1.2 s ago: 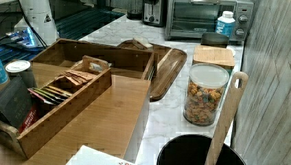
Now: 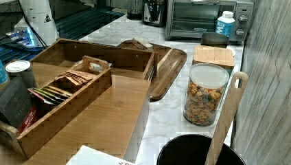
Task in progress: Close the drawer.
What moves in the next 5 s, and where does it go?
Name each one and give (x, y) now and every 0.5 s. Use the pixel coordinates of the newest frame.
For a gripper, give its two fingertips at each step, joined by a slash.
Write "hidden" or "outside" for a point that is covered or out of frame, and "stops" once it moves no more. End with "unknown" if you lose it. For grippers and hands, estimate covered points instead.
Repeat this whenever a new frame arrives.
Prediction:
wooden drawer: (95, 68) (95, 68) (95, 68) (95, 68) (94, 69) (93, 71) (92, 72) (84, 84) (79, 90) hidden hidden
robot gripper: outside outside outside outside (129, 43)/(131, 42) (119, 48)/(121, 46) (109, 52)/(110, 51) (106, 60)/(108, 59) (101, 68)/(103, 66) (98, 71)/(100, 69) (97, 72)/(99, 70)

